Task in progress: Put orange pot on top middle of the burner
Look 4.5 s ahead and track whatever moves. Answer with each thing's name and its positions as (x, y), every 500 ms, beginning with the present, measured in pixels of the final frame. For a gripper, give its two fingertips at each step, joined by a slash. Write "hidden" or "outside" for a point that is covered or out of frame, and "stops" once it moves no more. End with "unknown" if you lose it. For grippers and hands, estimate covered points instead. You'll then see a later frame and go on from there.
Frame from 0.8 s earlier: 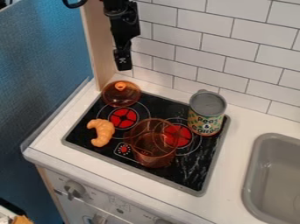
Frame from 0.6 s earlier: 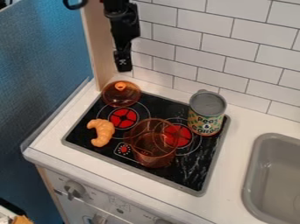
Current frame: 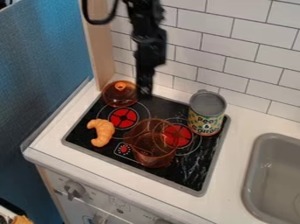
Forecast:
transparent orange pot: (153, 142) (153, 142) (153, 143) (153, 143) (153, 143) (150, 138) (147, 117) (143, 94) (150, 93) (158, 96)
black robot gripper: (144, 98)/(147, 84) (162, 137)/(166, 119) (159, 159)/(164, 140) (153, 176)/(157, 155) (149, 174)/(153, 154) (151, 170)/(153, 158) (152, 149)/(153, 140) (154, 123)/(155, 117) (161, 119)/(161, 112) (167, 120)/(168, 113)

